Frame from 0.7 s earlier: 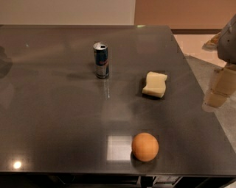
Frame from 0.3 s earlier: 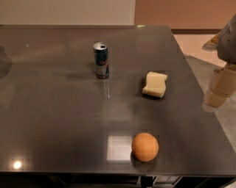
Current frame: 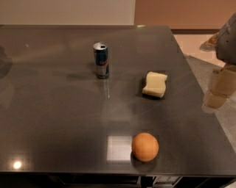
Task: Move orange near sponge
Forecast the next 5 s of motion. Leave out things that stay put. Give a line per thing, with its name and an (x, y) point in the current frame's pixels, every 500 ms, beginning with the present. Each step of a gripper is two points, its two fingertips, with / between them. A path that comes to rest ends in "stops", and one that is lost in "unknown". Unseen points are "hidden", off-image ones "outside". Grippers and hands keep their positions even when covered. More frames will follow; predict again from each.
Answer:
orange: (145, 147) (145, 147) (145, 147) (145, 147) (145, 147) (145, 147) (145, 148) (147, 145) (151, 132) (156, 119) (162, 109)
robot gripper: (200, 48)/(206, 111) (187, 60)/(201, 128) (172, 75)/(191, 145) (156, 91)/(180, 162) (146, 104)/(173, 176) (139, 111)/(169, 184) (137, 124)/(158, 178) (138, 130)/(150, 163) (143, 119)/(151, 148) (150, 107)/(155, 133) (157, 98)/(159, 122)

